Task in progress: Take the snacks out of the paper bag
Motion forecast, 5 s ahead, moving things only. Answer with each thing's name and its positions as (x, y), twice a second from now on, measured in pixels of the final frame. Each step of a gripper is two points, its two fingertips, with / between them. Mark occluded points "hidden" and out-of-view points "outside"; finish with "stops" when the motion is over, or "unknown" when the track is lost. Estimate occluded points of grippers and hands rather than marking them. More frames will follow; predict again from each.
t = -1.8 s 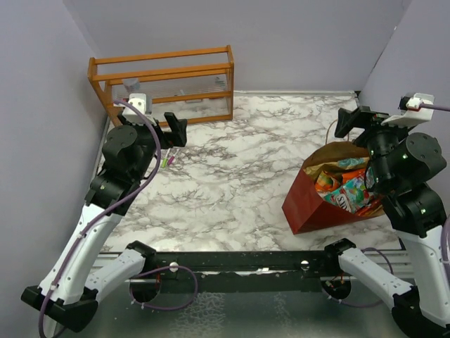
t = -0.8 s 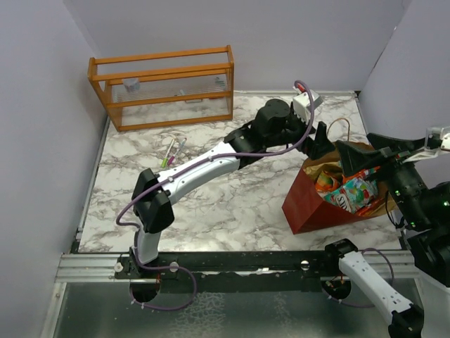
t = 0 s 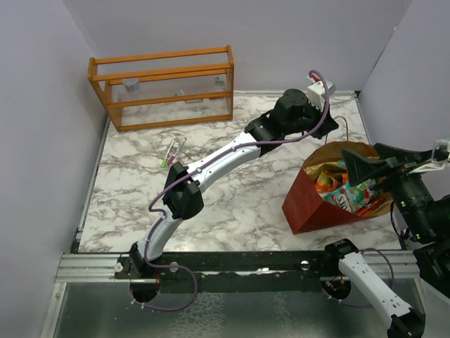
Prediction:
red paper bag: (333, 190) (310, 172) (283, 151) (281, 150) (281, 152) (287, 166) (284, 174) (272, 175) (269, 184) (275, 193) (278, 193)
teal Fox's candy packet: (352, 193) (323, 172) (289, 148) (286, 147) (284, 146) (292, 152) (290, 157) (276, 158) (268, 165) (275, 175) (279, 176)
orange candy packet: (351, 177) (318, 159) (280, 137) (278, 136) (273, 137) (278, 149) (275, 158) (260, 161) (254, 169) (261, 180) (265, 182)
orange candy packet: (328, 183) (300, 170) (268, 156) (266, 156) (265, 156) hidden hidden hidden (254, 188) (261, 200) (264, 200)
red chip packet: (367, 208) (339, 183) (305, 155) (302, 154) (302, 150) hidden hidden (296, 152) hidden (296, 168) (301, 169)
gold snack packet: (336, 170) (304, 154) (267, 137) (266, 135) (262, 137) (267, 150) (263, 159) (249, 163) (244, 173) (249, 188) (252, 190)
robot's left gripper: (335, 123)/(335, 123) (291, 116)/(291, 116) (258, 108)/(258, 108) (256, 110)/(256, 110) (255, 113)/(255, 113) (262, 132)/(262, 132) (234, 159)/(237, 158) (225, 162)/(227, 161) (217, 156)/(232, 157) (244, 178)/(259, 183) (261, 176)/(274, 181)
robot's right gripper: (345, 148)/(374, 142) (328, 150)/(355, 148) (315, 143)/(340, 150) (314, 136)/(331, 144) (322, 127)/(322, 127) (338, 113)/(338, 113) (291, 127)/(291, 127) (302, 121)/(302, 121) (272, 158)/(272, 157) (300, 144)/(300, 144) (315, 141)/(315, 141)

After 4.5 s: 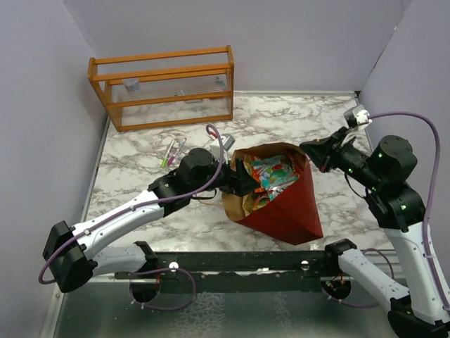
red paper bag: (276, 193) (279, 193) (280, 193) (281, 193) (281, 194) (281, 194) (283, 194) (286, 195) (288, 196) (288, 196) (295, 189)
teal Fox's candy packet: (276, 175) (279, 176) (282, 177) (283, 177) (284, 177) (284, 177) (287, 176) (286, 175) (280, 175) (269, 168) (218, 128)
orange candy packet: (261, 180) (265, 182) (267, 182) (268, 182) (268, 182) (268, 184) (271, 183) hidden hidden (283, 185) (285, 175)
orange candy packet: (261, 200) (264, 200) (266, 201) (267, 201) (267, 201) (266, 201) (266, 197) hidden hidden (276, 198) (284, 195)
red chip packet: (296, 168) (301, 169) (304, 169) (305, 169) (305, 169) (306, 169) (308, 169) (309, 171) (310, 173) (311, 174) (315, 168)
gold snack packet: (250, 188) (252, 190) (254, 191) (255, 192) (255, 192) (254, 192) (256, 191) (259, 189) (260, 190) (262, 193) (269, 183)
robot's left gripper: (244, 178)/(259, 183) (261, 176)/(274, 181) (252, 170)/(264, 171) (255, 171)/(264, 171) (265, 167)/(274, 166) (263, 171)/(275, 168) (277, 169)/(281, 168) (282, 165)/(282, 165) (279, 161)/(279, 161) (268, 156)/(268, 156) (221, 110)/(221, 110)
robot's right gripper: (301, 144)/(301, 144) (315, 141)/(315, 141) (318, 141)/(318, 141) (319, 143)/(319, 143) (319, 143)/(319, 143) (319, 143)/(319, 143) (318, 144)/(318, 144) (320, 147)/(320, 147) (321, 146)/(321, 146) (327, 146)/(327, 146) (336, 136)/(336, 136)

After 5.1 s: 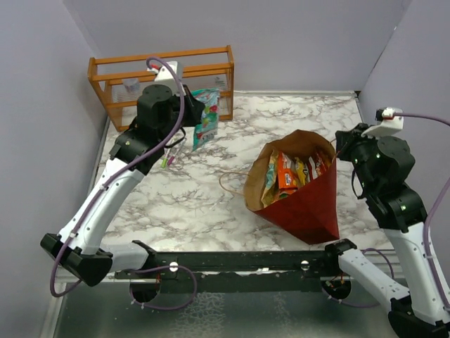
red paper bag: (297, 187) (298, 172) (284, 204) (291, 203) (294, 187) (299, 179) (300, 182) (300, 185) (297, 187) (289, 189) (281, 190)
teal Fox's candy packet: (205, 118) (191, 172) (197, 185) (200, 190) stops
orange candy packet: (286, 173) (283, 160) (268, 207) (278, 210) (275, 187) (279, 175) (283, 178) (284, 181) (283, 180) (276, 172) (268, 165)
orange candy packet: (286, 194) (287, 175) (295, 216) (303, 218) (295, 201) (289, 191) (285, 193) (282, 196) (276, 195) (268, 195) (262, 196)
red chip packet: (316, 167) (306, 150) (285, 180) (285, 184) (292, 167) (299, 157) (304, 159) (306, 161) (306, 161) (300, 166) (293, 170)
gold snack packet: (271, 180) (271, 169) (277, 229) (288, 232) (276, 207) (270, 194) (269, 197) (270, 198) (266, 198) (257, 197) (249, 198)
robot's left gripper: (204, 104)/(204, 104) (188, 160)/(188, 160) (188, 169)/(189, 169) (184, 162)/(193, 158) (212, 155)/(227, 155) (260, 184)/(275, 191) (268, 185)/(282, 186) (270, 182)/(282, 179) (271, 185)/(282, 181) (279, 170)/(279, 170) (274, 168)/(274, 168)
robot's right gripper: (339, 131)/(339, 131) (310, 114)/(310, 114) (303, 141)/(303, 141) (304, 129)/(304, 129) (315, 118)/(315, 118) (320, 117)/(320, 117) (323, 122)/(323, 122) (324, 125)/(324, 125) (325, 126)/(325, 126) (326, 129)/(326, 129) (326, 131)/(326, 131)

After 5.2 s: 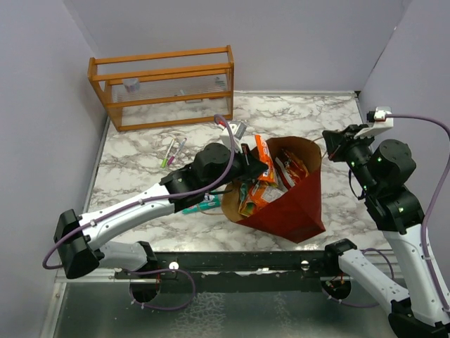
red paper bag: (279, 189) (284, 189) (293, 184) (302, 184) (306, 184) (303, 186) (292, 182) (287, 192) (288, 196) (289, 192) (287, 163)
orange candy packet: (265, 162) (246, 146) (205, 131) (204, 143) (204, 161) (203, 168) stops
orange candy packet: (261, 196) (266, 195) (280, 185) (290, 181) (294, 180) hidden hidden (275, 189) (277, 192) (277, 189) (271, 172)
red chip packet: (290, 170) (294, 169) (311, 165) (324, 165) (329, 165) hidden hidden (309, 173) (311, 174) (309, 172) (293, 155)
gold snack packet: (247, 198) (252, 192) (269, 172) (282, 166) (289, 164) (287, 165) (281, 160) (270, 172) (270, 178) (270, 175) (261, 157)
robot's left gripper: (268, 166)/(268, 166) (253, 137)/(253, 137) (206, 118)/(206, 118) (198, 136)/(198, 136) (199, 159)/(199, 159) (179, 166)/(193, 160) (202, 166)/(218, 160) (215, 162)/(231, 155) (208, 176)/(224, 166) (226, 169)/(227, 169) (246, 137)/(246, 137)
robot's right gripper: (326, 130)/(326, 130) (335, 130)/(335, 130) (342, 133)/(342, 133) (347, 135)/(347, 135) (348, 135)/(348, 135) (327, 136)/(327, 136) (303, 130)/(303, 130) (316, 145)/(316, 145) (320, 148)/(320, 148) (326, 144)/(326, 144) (335, 113)/(335, 113)

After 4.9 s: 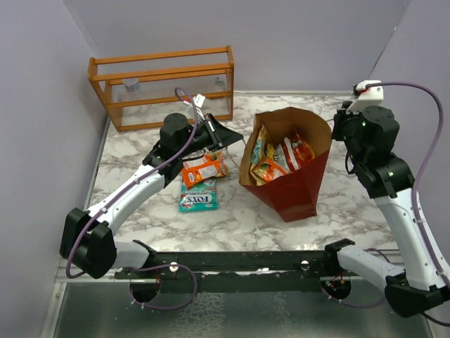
red paper bag: (286, 163) (289, 168) (282, 174) (276, 177) (276, 178) (276, 180) (280, 182) (284, 182) (284, 184) (286, 185) (290, 187)
orange candy packet: (270, 170) (280, 183) (273, 186) (269, 189) (271, 189) (271, 189) hidden (280, 185) (283, 183) (276, 178) (229, 142)
red chip packet: (293, 155) (288, 156) (280, 157) (274, 157) (278, 159) (278, 161) (282, 163) (287, 164) (288, 164) (291, 172) (294, 174)
gold snack packet: (261, 154) (265, 180) (257, 189) (252, 194) (255, 198) (256, 199) (258, 200) (262, 201) (263, 202) (266, 203) (268, 199)
robot's left gripper: (243, 136)/(243, 136) (254, 173)/(254, 173) (236, 187)/(244, 186) (247, 183)/(260, 186) (259, 181)/(271, 184) (255, 183)/(275, 191) (261, 183)/(278, 192) (268, 187)/(272, 188) (268, 186)/(269, 186) (264, 180)/(265, 181) (214, 141)/(215, 141)
robot's right gripper: (337, 115)/(337, 115) (310, 105)/(310, 105) (295, 115)/(295, 115) (295, 117)/(295, 117) (297, 120)/(297, 120) (297, 120)/(297, 120) (297, 121)/(297, 121) (299, 125)/(299, 125) (304, 125)/(304, 125) (312, 126)/(312, 126) (321, 128)/(321, 128)

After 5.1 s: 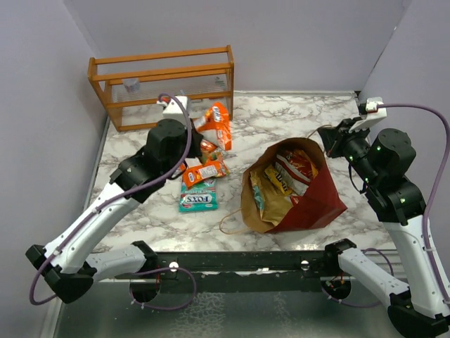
red paper bag: (291, 188) (291, 188) (290, 189) (290, 189) (290, 193) (286, 192) (284, 192) (282, 190) (279, 194) stops
orange candy packet: (214, 130) (199, 147) (187, 150) (183, 149) (182, 149) (182, 149) (182, 149) (182, 149) (182, 149) (182, 149) hidden
red chip packet: (294, 173) (294, 173) (293, 174) (293, 174) (293, 175) (293, 177) (293, 177) (289, 174) (284, 181) (266, 174) (238, 147)
gold snack packet: (269, 198) (268, 198) (268, 199) (268, 199) (270, 203) (266, 204) (263, 201) (256, 191) (256, 200) stops
robot's left gripper: (202, 136)/(203, 137) (191, 161)/(192, 161) (187, 165)/(201, 165) (214, 167)/(229, 168) (267, 186)/(278, 191) (275, 173)/(286, 173) (281, 166)/(297, 161) (284, 154)/(287, 153) (280, 157)/(280, 157) (273, 158)/(273, 158) (248, 114)/(248, 114)
robot's right gripper: (321, 128)/(321, 128) (322, 128)/(322, 128) (317, 130)/(317, 130) (316, 131)/(316, 131) (313, 134)/(313, 134) (311, 135)/(311, 135) (309, 136)/(309, 136) (309, 137)/(309, 137) (317, 136)/(317, 136) (317, 139)/(317, 139) (321, 137)/(321, 137)

